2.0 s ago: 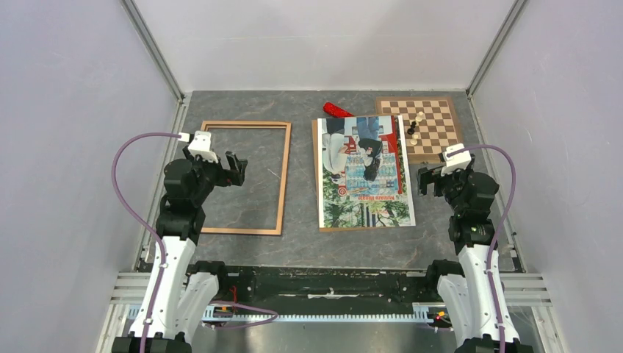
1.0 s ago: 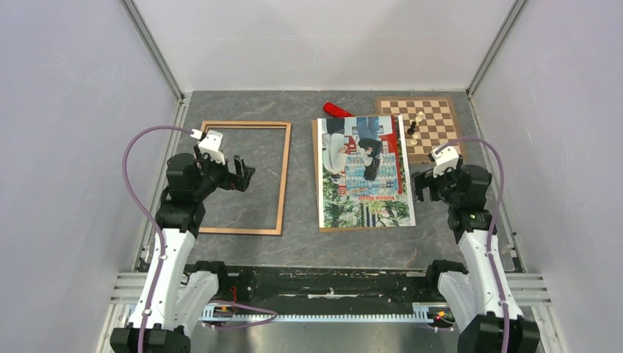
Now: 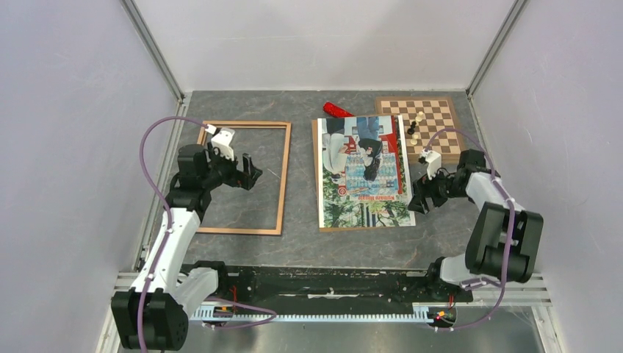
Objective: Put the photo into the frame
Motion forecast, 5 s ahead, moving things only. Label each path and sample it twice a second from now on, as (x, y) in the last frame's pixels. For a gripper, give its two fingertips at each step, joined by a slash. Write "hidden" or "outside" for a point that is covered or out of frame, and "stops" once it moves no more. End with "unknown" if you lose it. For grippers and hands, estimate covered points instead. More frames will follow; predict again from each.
clear plastic sheet: (364, 172) (364, 172) (364, 172) (365, 172) (370, 174) (366, 177) (361, 180) stops
robot's left gripper: (238, 162)/(261, 171) (240, 160)/(262, 169) (242, 159)/(264, 168) (243, 159)/(265, 168) (246, 158)/(267, 168) (263, 163)/(282, 169) (287, 186)/(303, 183) (297, 203)/(313, 196) (308, 202)/(323, 194) (310, 202)/(322, 195) (307, 196)/(314, 191)
robot's right gripper: (408, 207)/(423, 195) (409, 208)/(420, 198) (413, 209)/(417, 204) (419, 203)/(420, 202) (418, 202)/(418, 201) (420, 189)/(420, 189) (419, 190)/(419, 190) (419, 190)/(419, 190) (417, 195)/(417, 195) stops

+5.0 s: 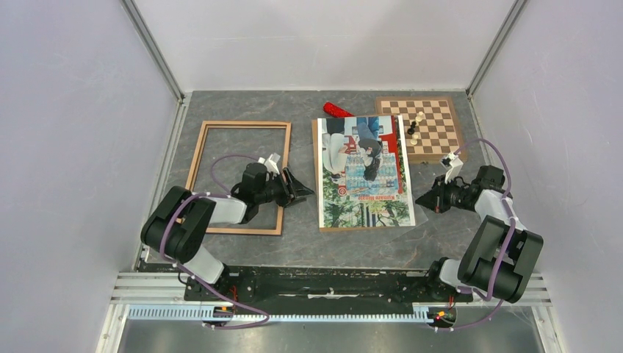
clear plastic sheet: (361, 182) (362, 180) (364, 178) (363, 177) (360, 174) (358, 170) (357, 172) (362, 176) (363, 174) (365, 160) (367, 150)
robot's left gripper: (307, 197)/(314, 192) (313, 193)/(318, 189) (323, 188)/(326, 185) (325, 184)/(325, 184) (324, 180)/(324, 180) (321, 182)/(321, 182) (319, 190)/(319, 190) (318, 191)/(318, 191) (318, 189)/(318, 189) (317, 179)/(317, 179) (319, 158)/(319, 158)
robot's right gripper: (416, 200)/(416, 200) (417, 199)/(417, 199) (416, 199)/(416, 199) (412, 201)/(419, 198) (406, 197)/(420, 188) (394, 189)/(406, 177) (392, 189)/(398, 172) (391, 197)/(393, 181) (391, 195)/(392, 185) (396, 190)/(398, 176) (403, 175)/(407, 158)

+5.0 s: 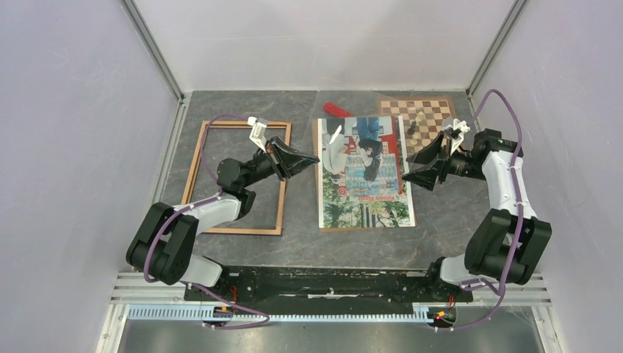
clear plastic sheet: (367, 150) (365, 141) (360, 131) (355, 122) (345, 112) (341, 108) (351, 114) (353, 117) stops
robot's left gripper: (319, 158)/(319, 158) (316, 148)/(316, 148) (313, 138)/(313, 138) (309, 121)/(309, 121) (303, 112)/(303, 112) (297, 109)/(297, 109) (303, 114)/(303, 114) (306, 120)/(306, 120) (306, 122)/(306, 122) (307, 123)/(307, 123) (306, 120)/(306, 131)
robot's right gripper: (403, 175)/(406, 158) (407, 165)/(413, 148) (406, 146)/(421, 133) (402, 150)/(415, 138) (406, 148)/(424, 140) (401, 144)/(417, 133) (388, 141)/(398, 125) (388, 143)/(391, 130) (388, 143)/(390, 136) (389, 143)/(389, 143) (389, 145)/(389, 145)

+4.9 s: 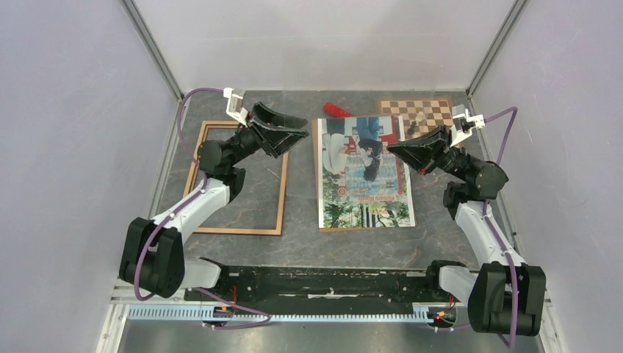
clear plastic sheet: (354, 118) (361, 126) (365, 132) (366, 131) (364, 131) (363, 134) (363, 138) (360, 140) (359, 142) (358, 144) (350, 148)
wooden picture frame: (237, 176) (237, 176) (237, 176) (237, 176) (237, 176) (237, 176) (237, 176) (237, 176) (242, 177) (246, 177) (260, 180)
robot's left gripper: (307, 120)/(307, 131) (278, 114)/(283, 122) (236, 118)/(252, 120) (194, 156)/(216, 155) (181, 176)/(202, 175) (197, 188)/(203, 187) (212, 192)/(212, 192) (190, 179)/(210, 176) (188, 178)/(205, 178) (198, 179)/(203, 179) (213, 187)/(217, 187)
robot's right gripper: (389, 145)/(389, 145) (390, 144)/(390, 144) (392, 145)/(392, 145) (392, 144)/(392, 143) (391, 146)/(391, 146) (390, 147)/(390, 147) (388, 149)/(388, 149) (385, 150)/(386, 150) (385, 151)/(385, 151) (384, 151)/(384, 151) (375, 153)/(375, 153)

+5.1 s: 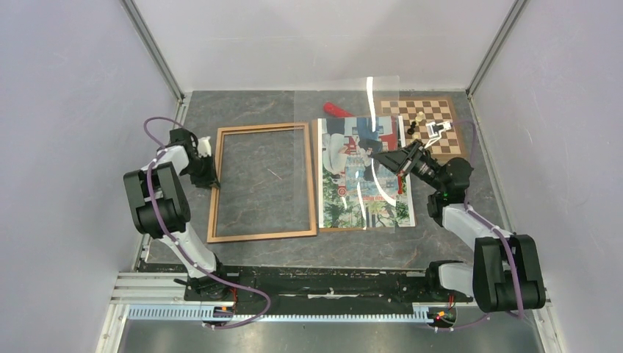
clear plastic sheet: (348, 149) (328, 153) (321, 156) (310, 162) (295, 160) (281, 170) (275, 177) (274, 179) stops
wooden picture frame: (263, 180) (274, 185) stops
robot's left gripper: (215, 188)/(219, 187) (227, 193)/(231, 192) (228, 197)/(232, 196) (225, 193)/(236, 188) (219, 183)/(232, 179) (204, 171)/(224, 165) (199, 166)/(220, 160) stops
robot's right gripper: (373, 154)/(373, 153) (357, 150)/(357, 150) (348, 153)/(348, 153) (338, 156)/(338, 156) (327, 152)/(327, 152) (313, 157)/(313, 157) (304, 165)/(304, 165) (300, 165)/(300, 165) stops

